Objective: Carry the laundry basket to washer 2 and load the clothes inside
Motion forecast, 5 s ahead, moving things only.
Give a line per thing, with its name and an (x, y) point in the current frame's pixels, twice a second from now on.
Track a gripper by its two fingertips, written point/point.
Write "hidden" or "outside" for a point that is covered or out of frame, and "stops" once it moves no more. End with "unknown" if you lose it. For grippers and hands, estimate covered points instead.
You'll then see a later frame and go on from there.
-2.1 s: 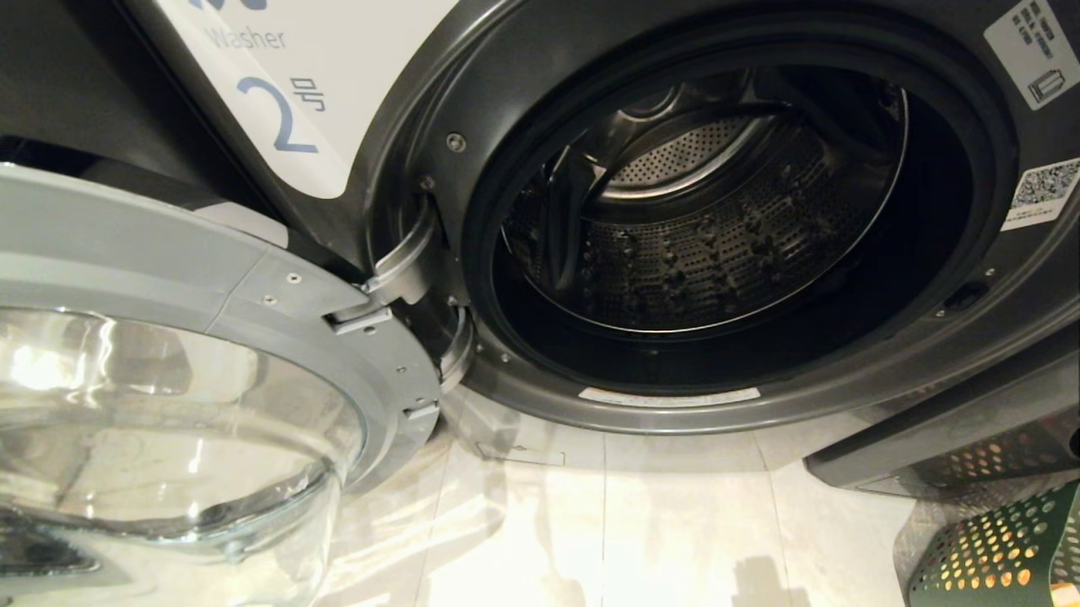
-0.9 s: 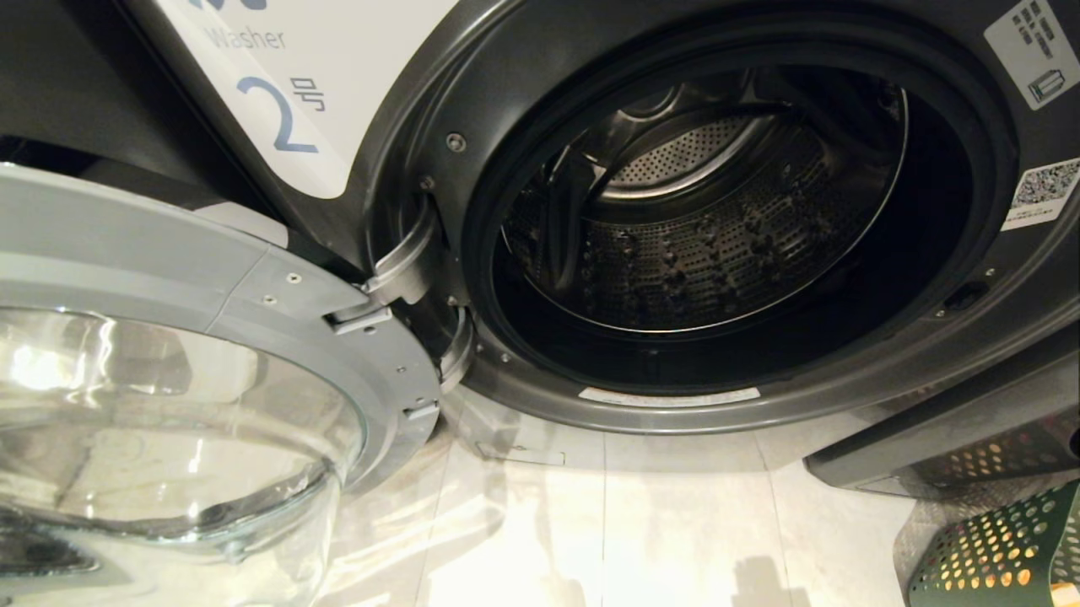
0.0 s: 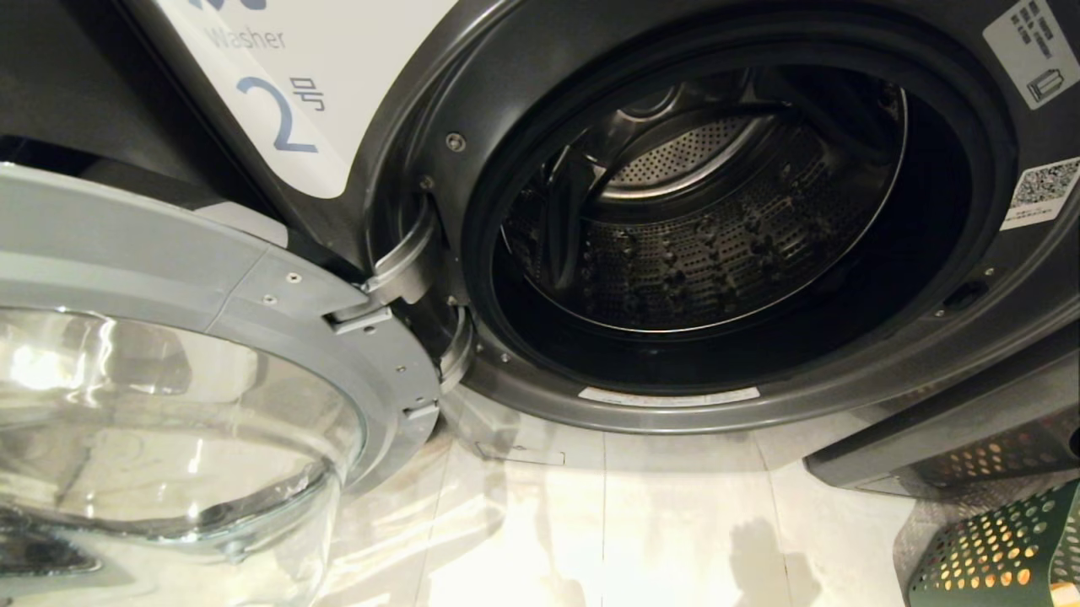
robot's right gripper: outside outside (1057, 571)/(1062, 572) outside (1052, 560)/outside (1050, 571)/outside (1052, 570)/outside stops

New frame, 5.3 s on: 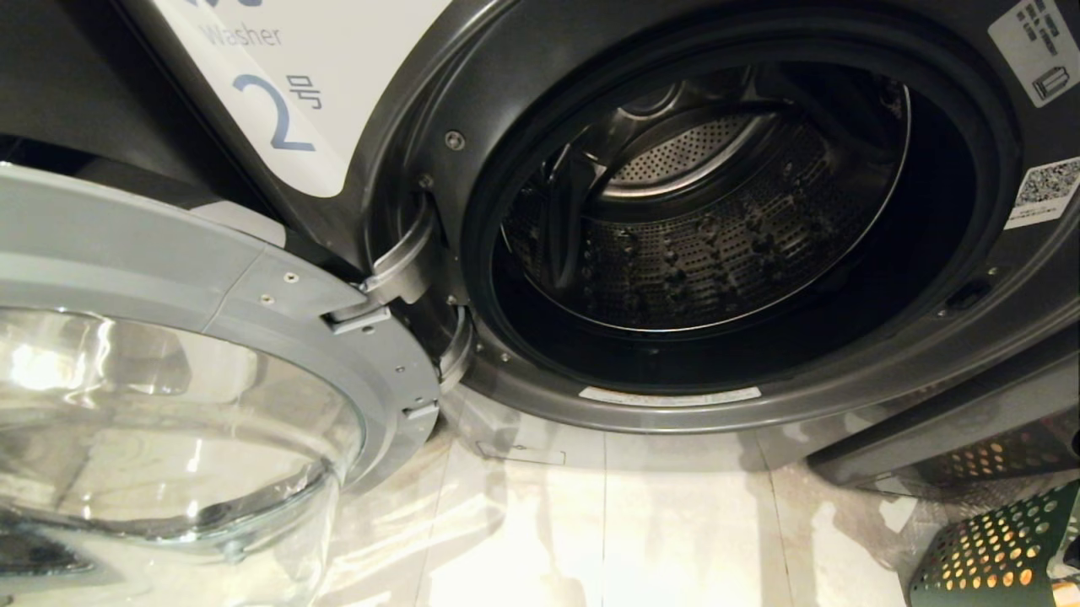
green perforated laundry basket: (1011, 560) (1011, 560) (1011, 560) (1011, 560) (1011, 560) (1016, 572) (1019, 590) (985, 595) (952, 583) (932, 575) (923, 572)
yellow-orange garment: (996, 558) (996, 558) (996, 558) (996, 558) (996, 558) (993, 573) (989, 594) (950, 598) (918, 588) (893, 587) (882, 589)
robot's right gripper: (1053, 576)/outside (1054, 578)/outside (1060, 576)/outside (1053, 579)/outside (1020, 570)/outside outside outside outside outside outside outside

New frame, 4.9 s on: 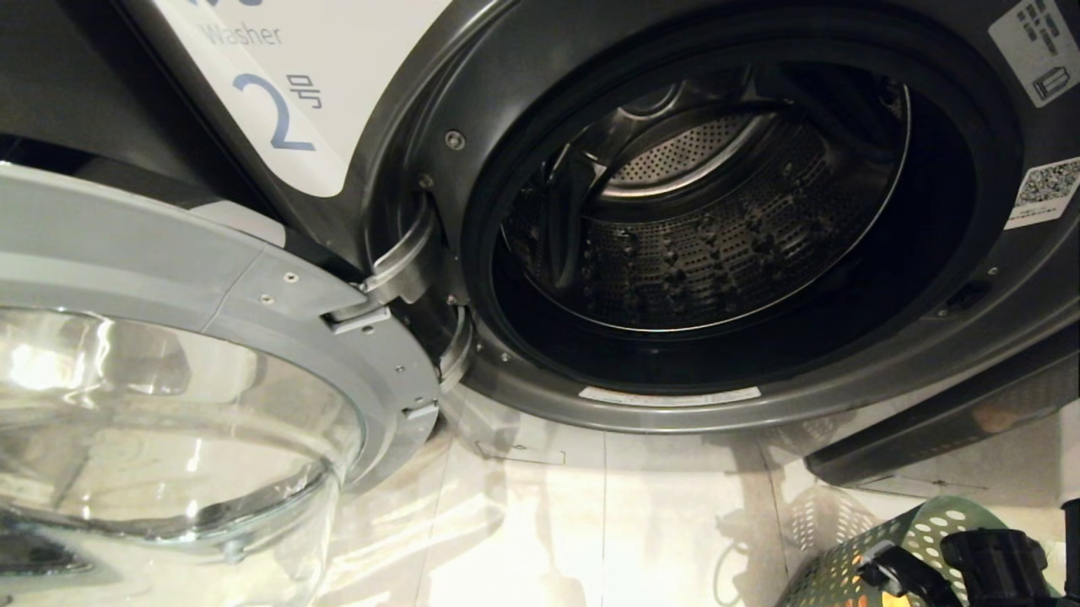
green perforated laundry basket: (925, 573) (919, 569) (912, 561) (897, 545) (894, 541) (893, 538) (894, 541) stops
yellow-orange garment: (883, 588) (879, 589) (869, 577) (860, 561) (857, 558) (856, 558) (863, 558) (872, 560) stops
robot's right gripper: outside outside (846, 581)/(849, 579) (817, 547)/(820, 546) (819, 552)/(822, 550) (833, 561)/(837, 560) (821, 549)/(838, 544) (791, 520)/(837, 505) (823, 538)/(883, 508) (851, 530)/(924, 504) (897, 566)/(985, 551)

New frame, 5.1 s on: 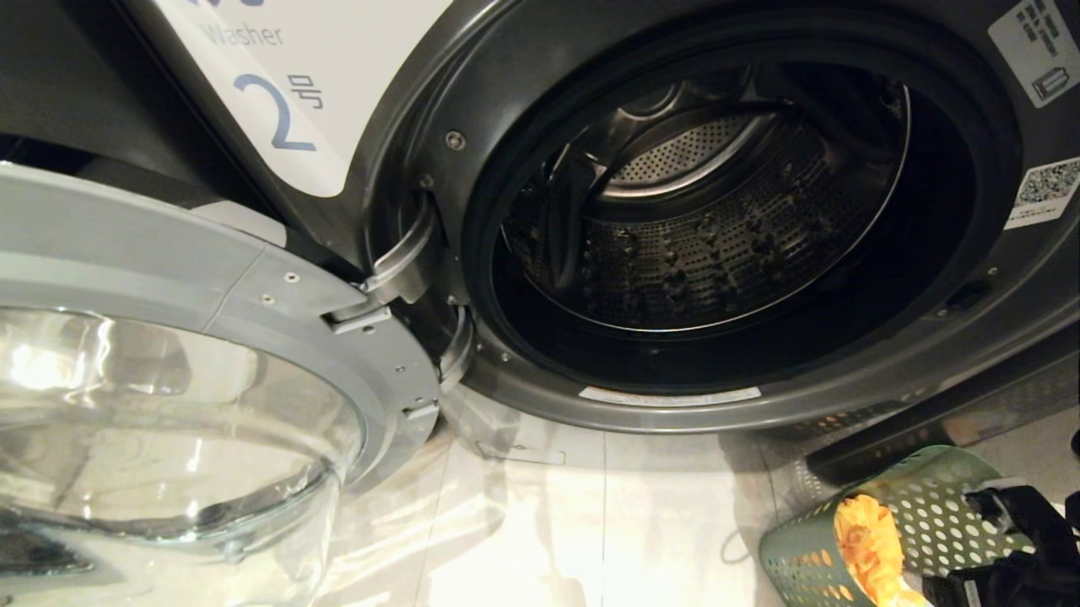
yellow-orange garment: (871, 551) (871, 551) (871, 551) (871, 551) (871, 551) (873, 554) (876, 557) (880, 558) (916, 557) (951, 555) (1019, 491)
robot's right gripper: (907, 576)/(1001, 567) (928, 555)/(1027, 553) (905, 582)/(994, 586) (846, 563)/(911, 558) (822, 587)/(879, 578) (819, 593)/(876, 583) (824, 601)/(866, 593) (849, 597)/(857, 595) (891, 586)/(901, 584) (986, 591)/(1000, 591) outside

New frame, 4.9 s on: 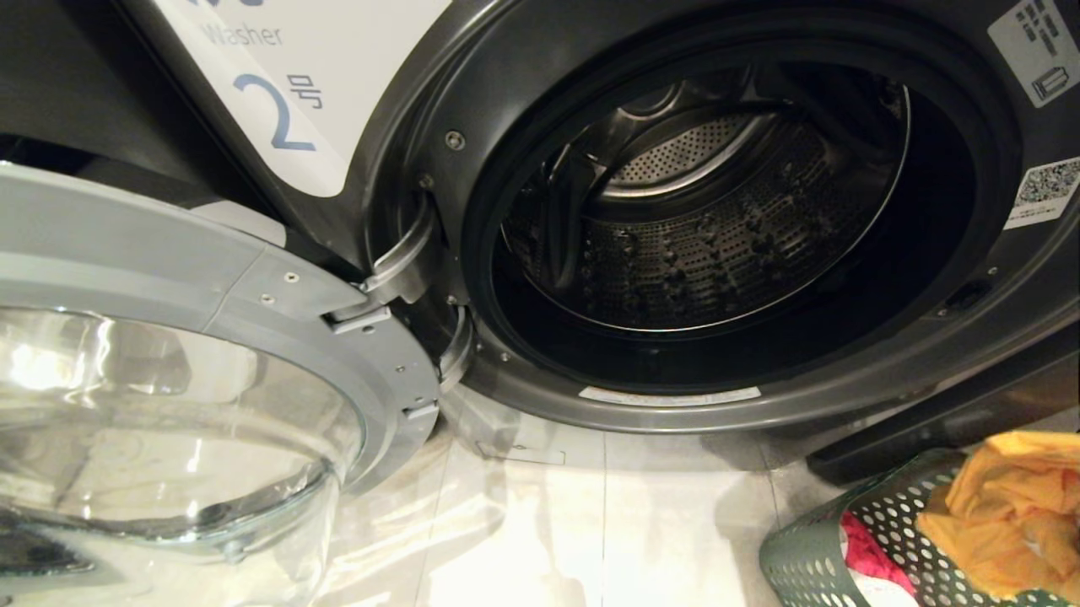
yellow-orange garment: (1011, 514) (982, 498) (920, 540) (800, 441) (697, 271) (650, 252) (633, 290) stops
robot's right gripper: outside outside (994, 551)/(1003, 533) (812, 424)/(823, 410) (714, 253)/(728, 248) (678, 218)/(691, 215) (639, 246)/(693, 232) (656, 251)/(733, 235) (768, 341)/(852, 314) (1019, 493)/(1023, 493) outside

